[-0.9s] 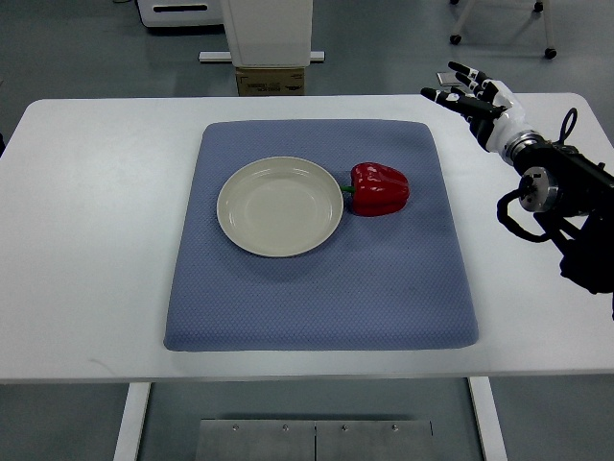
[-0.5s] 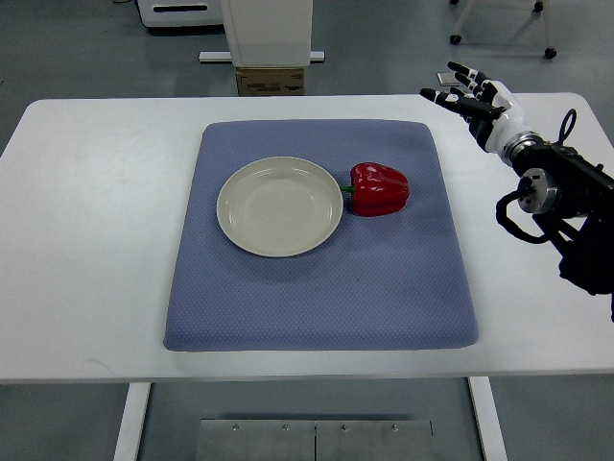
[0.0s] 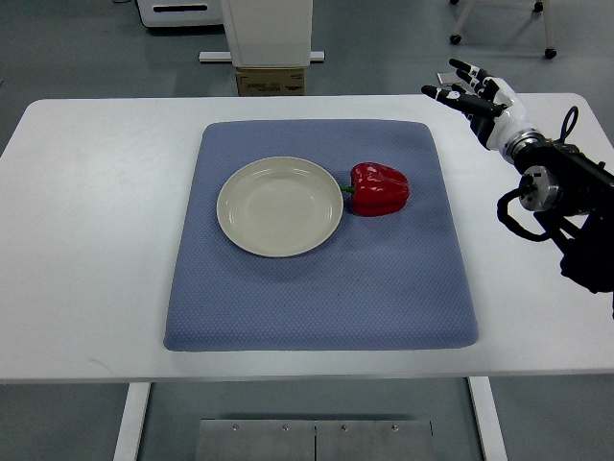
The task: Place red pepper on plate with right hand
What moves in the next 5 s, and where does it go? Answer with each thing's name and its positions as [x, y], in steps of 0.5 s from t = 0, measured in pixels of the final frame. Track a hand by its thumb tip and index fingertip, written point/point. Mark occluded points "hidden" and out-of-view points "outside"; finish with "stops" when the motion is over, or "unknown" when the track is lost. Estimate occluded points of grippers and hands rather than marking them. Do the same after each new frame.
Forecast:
red bell pepper: [379, 189] [379, 189] [379, 189] [379, 189] [379, 189] [379, 189] [379, 189] [379, 189] [379, 190] [362, 180] [326, 159]
right robot hand: [422, 89]/[449, 61] [422, 89]/[450, 61] [421, 94]/[448, 63] [385, 106]/[404, 60] [362, 149]/[356, 84] [366, 181]/[349, 120] [367, 208]/[341, 150] [367, 215]/[343, 159] [374, 217]/[354, 164] [359, 207]/[341, 155] [322, 188]/[307, 132]

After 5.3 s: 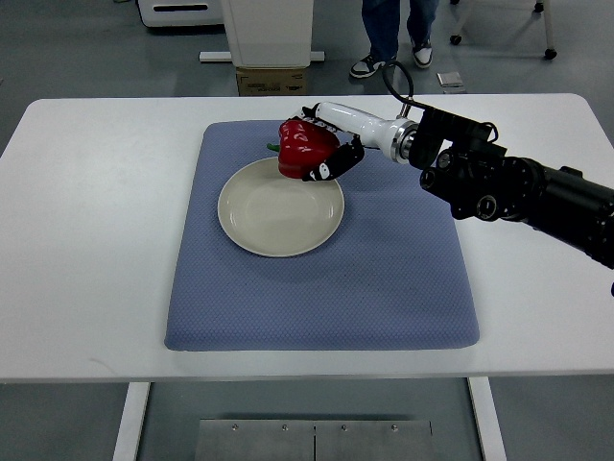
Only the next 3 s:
red bell pepper: [307, 149] [296, 162] [280, 186] [281, 196] stops
right robot hand: [303, 179]/[289, 120] [293, 192]/[278, 133] [277, 217]/[262, 157] [281, 225]/[259, 166] [304, 183]/[298, 129] [331, 128]/[349, 81] [378, 106]/[406, 72]

